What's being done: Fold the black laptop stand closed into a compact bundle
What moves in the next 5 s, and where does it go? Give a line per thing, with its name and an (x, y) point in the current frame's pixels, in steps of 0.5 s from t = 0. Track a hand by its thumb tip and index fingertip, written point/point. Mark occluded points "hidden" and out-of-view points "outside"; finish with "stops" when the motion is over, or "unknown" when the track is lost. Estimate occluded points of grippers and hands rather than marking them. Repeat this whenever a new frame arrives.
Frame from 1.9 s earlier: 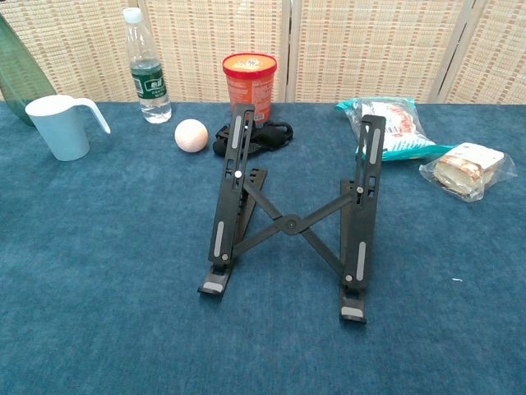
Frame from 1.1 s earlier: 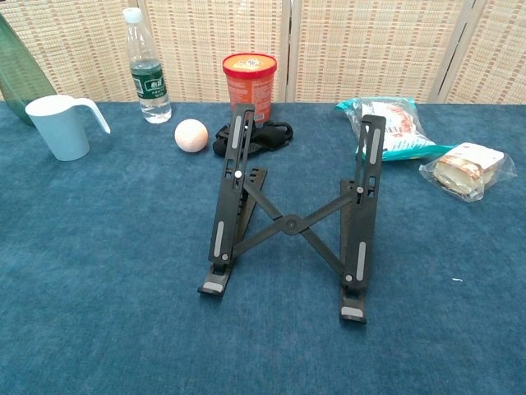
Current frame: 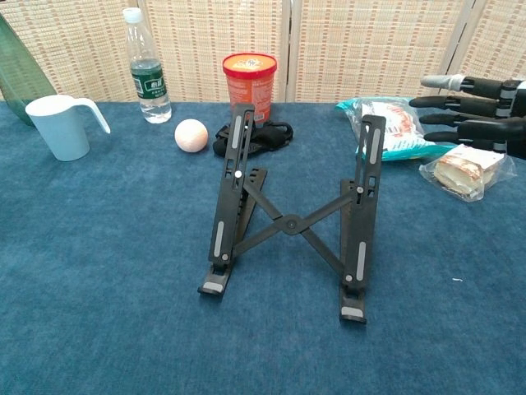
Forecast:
black laptop stand: (293, 214) (290, 214) (280, 216) (278, 218) (275, 230) (273, 235) (273, 236) stops
right robot hand: (458, 130)/(422, 81) (410, 123)/(382, 88) (377, 132)/(348, 102) (383, 102)/(345, 67) (472, 142)/(342, 71) (508, 157)/(353, 75) (470, 184)/(347, 105) (422, 218)/(330, 145) (407, 239)/(324, 175) (408, 249)/(326, 188) (436, 207)/(345, 147)

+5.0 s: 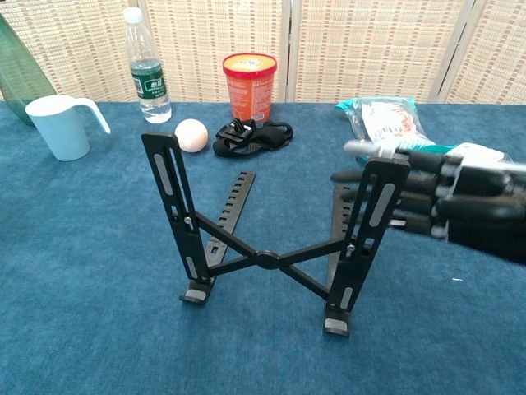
left robot hand: outside (28, 221)/(74, 156) (110, 252)/(151, 206) (146, 274)/(186, 225) (153, 286)/(195, 234) (153, 296)/(199, 243) (155, 308)/(204, 252) (155, 318)/(207, 262) (151, 284)/(202, 230) (108, 215)/(148, 163) (75, 193)/(110, 140)
right robot hand: (436, 207)/(345, 147) (505, 45)/(419, 0) (523, 61)/(423, 3) (524, 75)/(431, 15) (524, 81)/(435, 22) (524, 85)/(438, 26) (524, 86)/(440, 27) (524, 86)/(443, 26) (524, 86)/(442, 23) (497, 192)/(404, 91) (434, 209)/(347, 109)

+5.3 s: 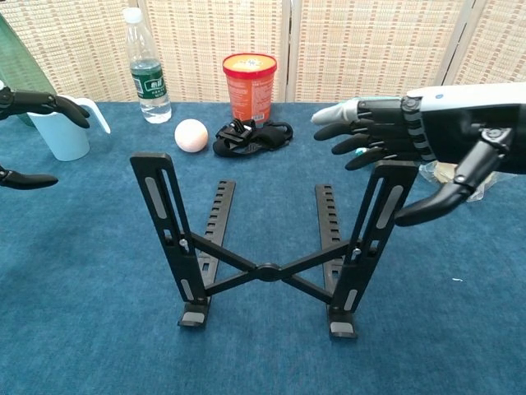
black laptop stand: (271, 249) (273, 235) (270, 243) (270, 252) (270, 252) (270, 252) (270, 252) (267, 251) (262, 250) (256, 233) (251, 228)
left robot hand: (56, 179)/(88, 126) (48, 174)/(81, 120) (65, 176)/(101, 123) (119, 193)/(162, 137) (174, 209)/(222, 152) (192, 213)/(235, 155) (197, 217)/(237, 158) (199, 219)/(235, 159) (201, 221)/(233, 161) (198, 203)/(237, 161) (202, 204)/(238, 164)
right robot hand: (396, 219)/(312, 119) (343, 165)/(310, 78) (376, 137)/(341, 33) (396, 199)/(323, 80) (404, 252)/(322, 144) (396, 262)/(322, 164) (379, 267)/(310, 175) (359, 270)/(290, 182) (339, 272)/(270, 188) (328, 263)/(259, 178) (312, 253)/(245, 164)

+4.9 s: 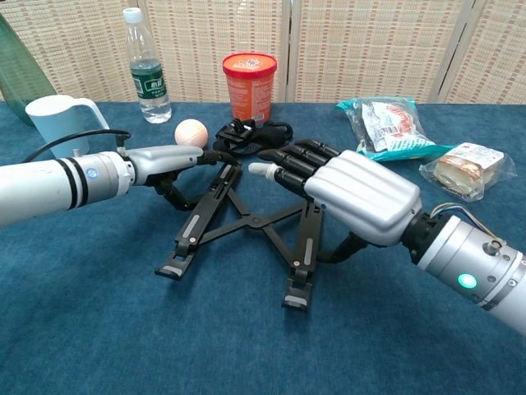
black laptop stand: (252, 229) (244, 224) (247, 241) (247, 241) (247, 241) (247, 241) (247, 241) (241, 239) (235, 236) (234, 236) (233, 243)
left robot hand: (201, 202)/(238, 163) (205, 209)/(242, 169) (198, 223)/(234, 164) (165, 195)/(196, 135) (143, 183)/(170, 121) (134, 182)/(159, 120) (130, 181)/(154, 119) (128, 180)/(151, 118) (127, 181)/(151, 119) (128, 180)/(152, 117) (130, 174)/(155, 110)
right robot hand: (316, 256)/(250, 168) (293, 241)/(228, 150) (291, 248)/(224, 155) (310, 262)/(220, 186) (310, 276)/(205, 229) (306, 271)/(203, 239) (295, 268)/(196, 242) (282, 264)/(184, 239) (265, 259)/(190, 240) (254, 248)/(196, 232) (261, 235)/(176, 200)

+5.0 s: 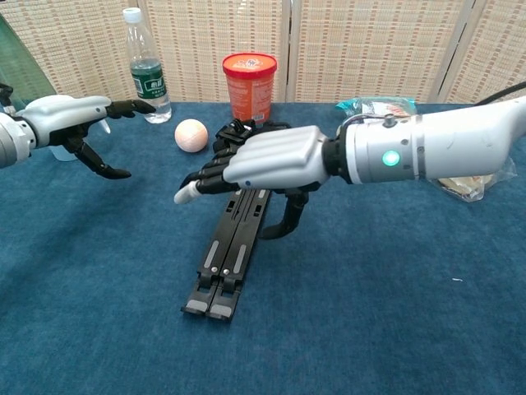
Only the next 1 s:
left robot hand: (130, 174)/(155, 110) (78, 162)/(98, 88) outside
right robot hand: (261, 235)/(176, 200) (390, 171)/(332, 100) outside

